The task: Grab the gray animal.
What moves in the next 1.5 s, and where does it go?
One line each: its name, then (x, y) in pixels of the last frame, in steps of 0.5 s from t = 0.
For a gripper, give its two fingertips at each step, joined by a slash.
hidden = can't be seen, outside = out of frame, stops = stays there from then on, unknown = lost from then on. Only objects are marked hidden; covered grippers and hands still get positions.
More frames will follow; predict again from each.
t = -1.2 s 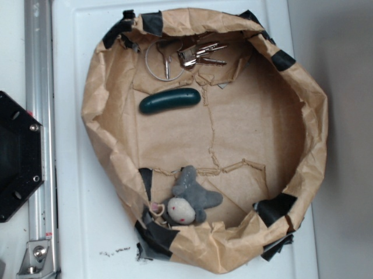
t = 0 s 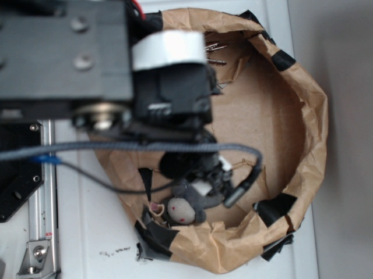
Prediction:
gray plush animal: (190, 199) (190, 199) (189, 203) (197, 186)
black robot gripper: (163, 108)/(196, 161) (168, 141)/(207, 186) (172, 175)/(204, 210) (187, 171)/(211, 196)

